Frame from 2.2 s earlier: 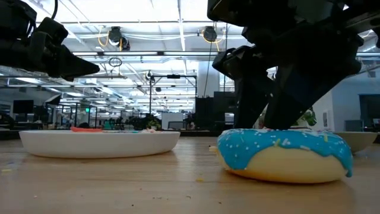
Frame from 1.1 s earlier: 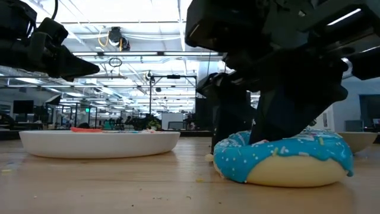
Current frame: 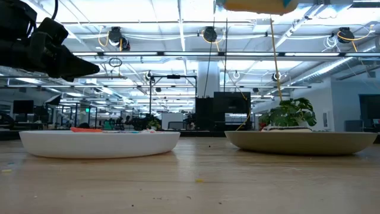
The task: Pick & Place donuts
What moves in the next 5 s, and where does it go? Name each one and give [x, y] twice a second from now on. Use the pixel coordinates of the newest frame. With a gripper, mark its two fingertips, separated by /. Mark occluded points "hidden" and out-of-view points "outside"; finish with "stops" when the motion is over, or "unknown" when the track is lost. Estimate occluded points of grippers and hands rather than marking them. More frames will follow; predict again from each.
blue frosted donut: [258, 1] [264, 52] [272, 112] [279, 127] stops
robot's right gripper: outside [253, 44]/[252, 44] [256, 98]/[256, 98] [264, 112]/[262, 114] [261, 64]/[257, 81] outside/[266, 24] outside outside outside outside outside/[357, 59]

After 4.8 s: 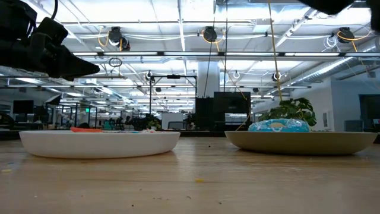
pink frosted donut: hidden hidden hidden hidden [321, 2] [335, 31] [344, 100] [346, 127] [346, 124] stops
robot's right gripper: outside outside/[370, 107] outside outside [312, 10]/[310, 13] [326, 27]/[326, 27] [331, 88]/[331, 88] [332, 118]/[331, 118] [330, 113]/[326, 114] [320, 96]/[311, 102] [281, 31]/[278, 34]

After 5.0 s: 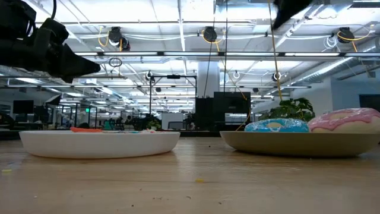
robot's left gripper: [102, 68]/[101, 67] [101, 66]/[100, 66] [100, 56]/[100, 56] [99, 50]/[99, 50] [99, 47]/[99, 47] [98, 58]/[98, 58] [97, 66]/[97, 66] stops
robot's right gripper: [281, 31]/[278, 34] outside [312, 12]/[312, 12] [310, 32]/[310, 32] [302, 44]/[302, 44] [298, 54]/[298, 54] [298, 50]/[298, 50] stops

